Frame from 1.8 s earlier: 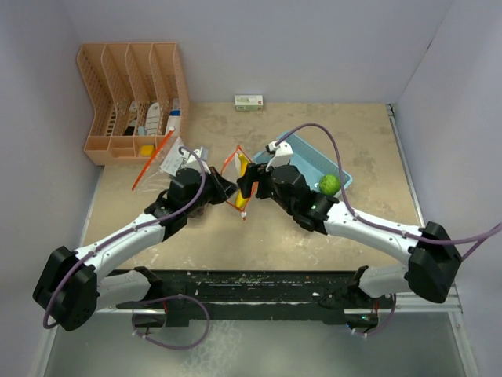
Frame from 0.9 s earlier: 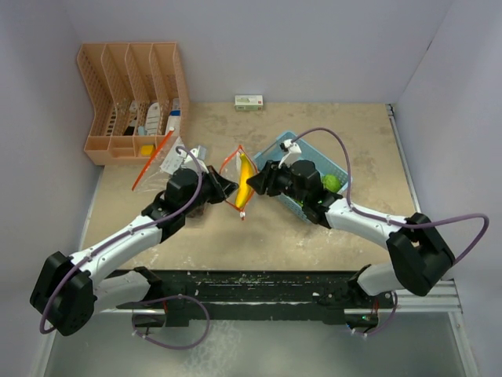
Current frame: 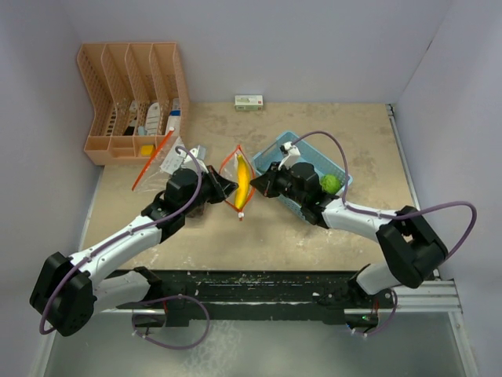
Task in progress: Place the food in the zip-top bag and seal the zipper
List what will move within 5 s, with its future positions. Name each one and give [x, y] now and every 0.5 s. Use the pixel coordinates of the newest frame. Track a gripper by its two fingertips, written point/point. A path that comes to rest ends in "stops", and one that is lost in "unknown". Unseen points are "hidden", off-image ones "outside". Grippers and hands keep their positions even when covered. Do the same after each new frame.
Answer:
clear zip-top bag with orange zipper: [238, 180] [242, 172] [241, 168] [235, 171] [227, 174] [225, 175] [226, 175] stops
yellow banana: [242, 181] [245, 178] [245, 182] [239, 188] [226, 189] [221, 191] [223, 192] [226, 193] stops
small light-green fruit: hidden hidden [293, 191] [293, 191] [292, 190] [286, 192] [283, 195] [285, 199] [289, 206] stops
round green fruit: [330, 184] hidden hidden hidden hidden hidden hidden [327, 201] stops
bumpy green custard apple: hidden hidden [309, 203] [309, 203] [309, 205] [306, 212] [304, 218] [304, 218] [305, 220] [307, 224] [305, 225]
long green chili pepper: hidden hidden [297, 185] [296, 185] [293, 184] [294, 189] [296, 194] [297, 196] [297, 198] stops
light blue plastic basket: [302, 176] [301, 176] [300, 176] [300, 176] [299, 176] [298, 182] [298, 188] [298, 188] [299, 190] stops
robot's left gripper: [237, 184]/[237, 184] [225, 184]/[225, 184] [215, 171]/[215, 171] [211, 180]/[211, 180] [211, 177]/[211, 177] [210, 172]/[210, 172] [212, 176]/[212, 176] [215, 178]/[215, 178] stops
robot's right gripper: [251, 182]/[251, 182] [271, 158]/[271, 158] [274, 164]/[274, 164] [269, 166]/[293, 159] [291, 189]/[317, 189] [288, 203]/[312, 204] [299, 197]/[302, 197] [280, 192]/[303, 190] [277, 201]/[298, 199] [286, 196]/[294, 195] [282, 198]/[306, 195]

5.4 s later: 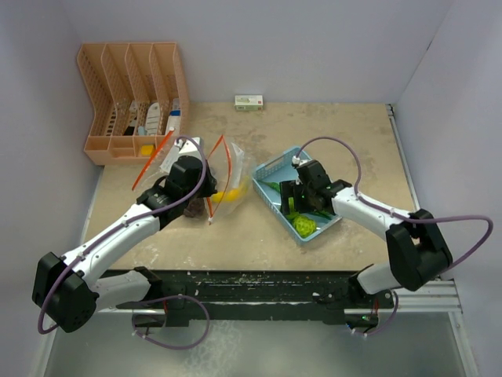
small light-green fruit: [291, 209] hidden [278, 171] [237, 150] [226, 160] [230, 172] [225, 181] stops
robot's right gripper: [282, 211]/[305, 207] [282, 210]/[299, 208] [268, 178]/[284, 172] [226, 162]/[237, 154] [210, 165]/[224, 160] [226, 177]/[251, 173] [251, 162]/[279, 159] [293, 188]/[321, 192] [301, 187]/[327, 192] [302, 188]/[320, 191] [274, 173]/[294, 172]

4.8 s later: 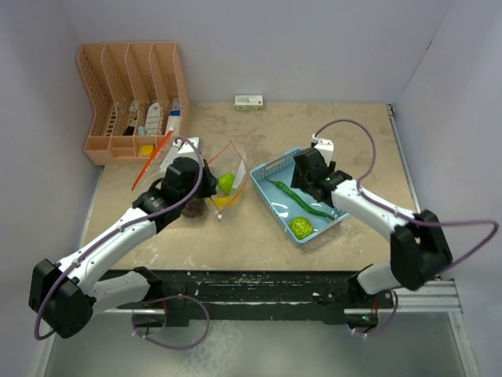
round green fruit: hidden [245, 157] [230, 190] [229, 193] stops
bumpy green custard apple: [300, 227] [300, 227] [300, 227] [300, 227] [303, 231] [305, 230] [300, 210] [250, 174] [232, 175] [228, 184] [224, 184]
long green chili pepper: [300, 200] [300, 200] [300, 200] [300, 200] [301, 203] [302, 207] stops
light blue plastic basket: [299, 196] [299, 196] [299, 196] [299, 196] [300, 199] [302, 203] stops
robot's right gripper: [298, 180]/[317, 183] [234, 163]/[251, 157] [217, 167]/[240, 159] [264, 187]/[292, 187] [290, 218]/[318, 222] [295, 227]/[312, 229] [294, 196]/[311, 198] [233, 153]/[249, 150] [217, 159]/[233, 157] [223, 157]/[247, 153] [274, 180]/[297, 179]

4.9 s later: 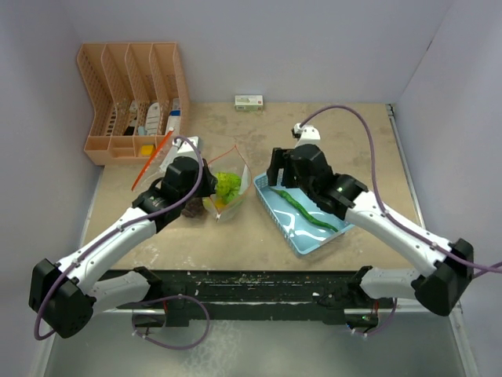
round green fruit: [230, 196] [229, 197] [229, 197] [228, 197] [230, 198] [231, 198] [232, 199] [232, 202] [233, 202] [236, 203] [236, 205]
bumpy green custard apple: [224, 184] [222, 186] [222, 186] [223, 186] [224, 186] [224, 185] [226, 187] [227, 190] [227, 192] [231, 192] [231, 194]
long green chili pepper: [303, 210] [303, 210] [304, 207] [301, 199] [270, 162] [239, 147] [225, 159] [229, 160] [225, 181] [227, 182] [227, 185]
robot's left gripper: [216, 179]/[216, 179] [215, 179]/[215, 179] [214, 179]/[214, 179] [214, 180]/[214, 180] [214, 181]/[214, 181] [218, 179]/[218, 179] [220, 179]/[220, 179] [222, 180]/[222, 180] [222, 179]/[222, 179] [224, 176]/[224, 176] [227, 177]/[227, 177]
robot's right gripper: [269, 170]/[293, 169] [280, 201]/[302, 199] [280, 198]/[294, 195] [294, 183]/[295, 182] [281, 141]/[282, 140] [239, 130]/[239, 130] [222, 145]/[222, 144] [224, 143]/[225, 143] [225, 159]/[225, 159] [221, 174]/[222, 174] [230, 163]/[231, 162]

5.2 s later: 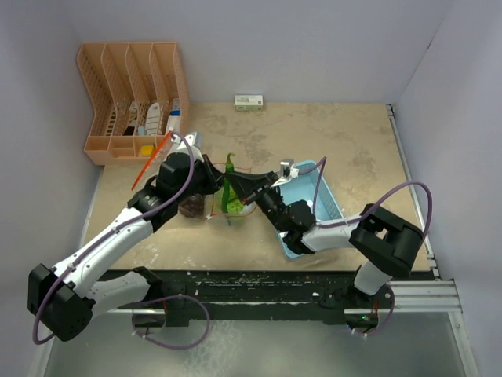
clear zip-top bag with orange zipper: [231, 195] [232, 198] [236, 196] [240, 199] [242, 205] [239, 207] [238, 208] [238, 199] stops
round green fruit: [235, 206] [236, 207] [241, 205] [247, 209] [249, 216] [246, 216] [244, 215] [243, 207] stops
bumpy green custard apple: [230, 196] [231, 198] [236, 197] [240, 201] [238, 205] [234, 208] [233, 209] [232, 201] stops
long green chili pepper: [227, 188] [231, 192] [234, 184] [242, 188] [252, 196] [250, 195] [244, 199] [243, 192] stops
robot's left gripper: [228, 177]/[228, 177] [231, 178]/[231, 178] [230, 182]/[230, 182] [239, 187]/[239, 187] [238, 182]/[238, 182] [233, 189]/[233, 189] [235, 188]/[235, 188] [237, 181]/[237, 181] stops
robot's right gripper: [226, 172]/[227, 171] [232, 175]/[233, 175] [232, 170]/[233, 169] [237, 171]/[238, 170] [251, 187]/[252, 187] [253, 178]/[254, 178] [240, 190]/[242, 190] [245, 185]/[264, 178] [256, 181]/[265, 178] [253, 190]/[261, 187] [256, 191]/[262, 188]

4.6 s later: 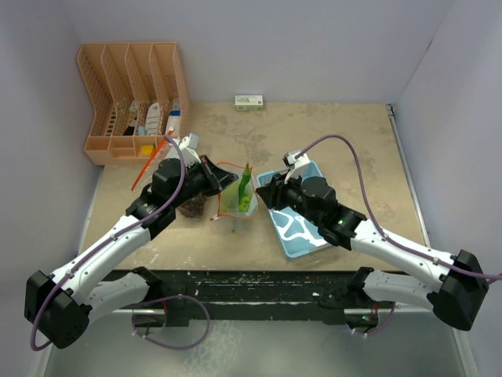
clear zip-top bag with orange zipper: [237, 196] [237, 197] [244, 190] [244, 185] [242, 185] [246, 183] [249, 180] [252, 177] [249, 174] [243, 182] [233, 197]
yellow banana: hidden hidden [243, 210] hidden hidden hidden hidden [250, 207] [248, 203] [244, 209] [236, 220]
small light-green fruit: hidden hidden [255, 181] [252, 179] [250, 177] [252, 177] [254, 177] [255, 176] [254, 171] [245, 183] [230, 205]
round green fruit: [243, 204] [243, 205] [256, 202] [258, 200] [253, 201] [257, 199] [261, 198] [264, 195] [263, 191] [250, 201] [227, 220]
bumpy green custard apple: [231, 199] [232, 199] [240, 194] [239, 190] [235, 188] [239, 188] [243, 188] [246, 188] [244, 184] [235, 190] [221, 202]
long green chili pepper: [242, 190] [243, 191] [248, 185] [246, 183] [242, 185] [244, 183] [247, 182] [249, 180] [248, 176] [242, 183] [232, 195]
robot's left gripper: [237, 176]/[237, 176] [237, 177]/[237, 177] [234, 180]/[234, 180] [220, 166]/[220, 166] [224, 177]/[226, 177] [208, 176]/[221, 179] [225, 201]/[234, 205] [229, 203]/[238, 210] [239, 205]/[252, 215] [239, 198]/[242, 199] [215, 187]/[215, 187]
robot's right gripper: [257, 189]/[264, 185] [255, 194]/[261, 191] [260, 171]/[260, 171] [257, 170]/[257, 170] [256, 167]/[256, 167] [264, 162]/[264, 162] [258, 154]/[258, 154] [262, 149]/[262, 149] [259, 146]/[260, 146] [258, 146]/[258, 146] [263, 157]/[265, 157]

